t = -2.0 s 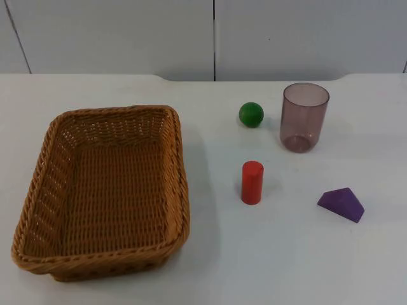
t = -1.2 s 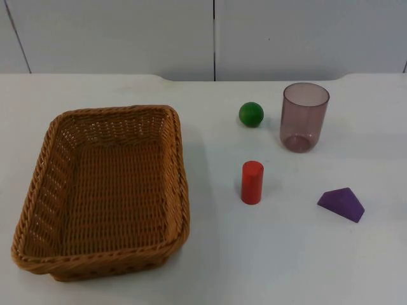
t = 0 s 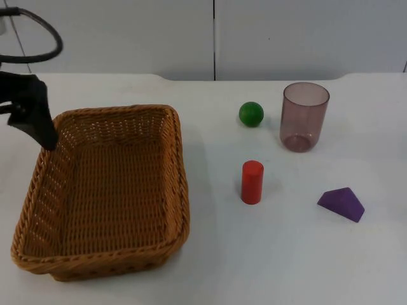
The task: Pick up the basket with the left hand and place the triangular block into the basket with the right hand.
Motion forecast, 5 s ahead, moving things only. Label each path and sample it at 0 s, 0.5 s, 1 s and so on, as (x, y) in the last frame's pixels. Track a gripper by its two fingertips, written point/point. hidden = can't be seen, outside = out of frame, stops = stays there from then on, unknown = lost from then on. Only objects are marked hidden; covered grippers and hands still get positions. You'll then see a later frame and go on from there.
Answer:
brown wicker basket: (104, 191) (104, 191) (105, 193) (106, 195) (106, 197) (91, 178) (81, 197) (79, 195) stops
robot's left gripper: outside/(46, 143) (16, 173)/(68, 171) (46, 186)/(72, 183) (60, 187)/(68, 185) (57, 177)/(64, 175) (38, 155)/(46, 152) (21, 180)/(28, 177) stops
robot's right gripper: outside outside outside outside outside outside outside outside (406, 176)/outside (369, 220)/(384, 184) (343, 213)/(360, 189)

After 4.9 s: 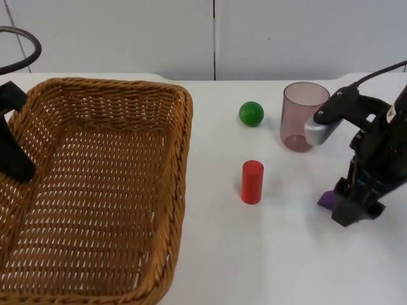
brown wicker basket: (79, 194) (79, 194) (79, 193) (79, 193) (79, 193) (79, 193) (79, 194) (80, 195) (80, 195) (85, 199) (91, 203)
purple triangular block: (342, 204) (342, 204) (337, 201) (373, 149) (321, 109) (217, 80) hidden (142, 158) (142, 158) (143, 163) (144, 170)
robot's left gripper: (21, 178)/(28, 175) (21, 177)/(28, 174) (21, 177)/(28, 174) (21, 177)/(28, 174) (21, 177)/(28, 174) (21, 177)/(28, 174) (21, 178)/(28, 174) (22, 178)/(28, 175) (22, 178)/(28, 175) (21, 177)/(28, 174) (42, 188)/(49, 186)
robot's right gripper: (344, 219)/(364, 190) (341, 222)/(357, 200) (343, 211)/(353, 199) (390, 146)/(403, 134) (380, 134)/(394, 122) (212, 90)/(228, 76) (136, 135)/(152, 121) (125, 137)/(160, 108) outside (326, 4)/outside outside

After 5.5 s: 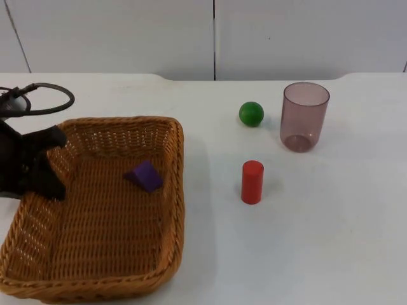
robot's left gripper: (48, 200)/(62, 194) outside/(49, 132) outside outside outside outside outside outside outside outside outside

